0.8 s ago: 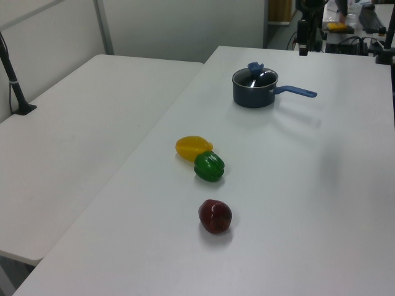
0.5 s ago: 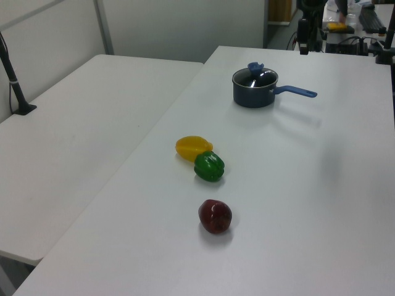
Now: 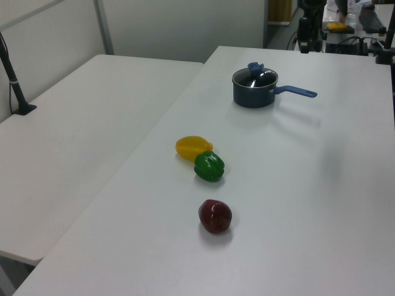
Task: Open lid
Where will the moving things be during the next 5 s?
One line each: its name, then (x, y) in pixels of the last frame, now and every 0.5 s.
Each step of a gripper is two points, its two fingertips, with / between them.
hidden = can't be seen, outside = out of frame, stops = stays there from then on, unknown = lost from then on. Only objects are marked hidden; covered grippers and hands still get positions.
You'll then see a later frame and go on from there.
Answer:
gripper: (313, 39)/(304, 52) (313, 32)/(305, 44) (297, 28)/(286, 37) (281, 40)/(271, 50) (268, 53)/(258, 63) (264, 58)/(253, 67) (261, 63)/(250, 72) (260, 65)/(250, 73) (261, 64)/(251, 72) (259, 64)/(251, 71) (259, 60)/(252, 66)

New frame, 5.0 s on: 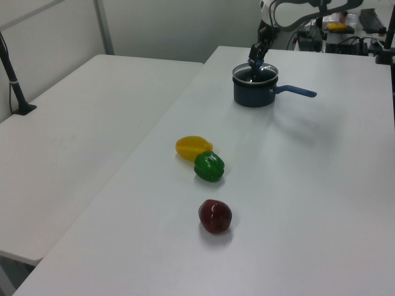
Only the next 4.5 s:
glass lid with blue knob: (255, 72) (262, 63) (293, 48) (310, 59) (310, 72) (307, 78) stops
gripper: (259, 60)/(251, 66) (265, 50)/(257, 56) (296, 34)/(289, 40) (316, 45)/(310, 52) (313, 65)/(307, 71) (310, 67)/(304, 73) (308, 57)/(298, 67) (288, 42)/(277, 52) (300, 42)/(291, 54) (314, 44)/(306, 56)

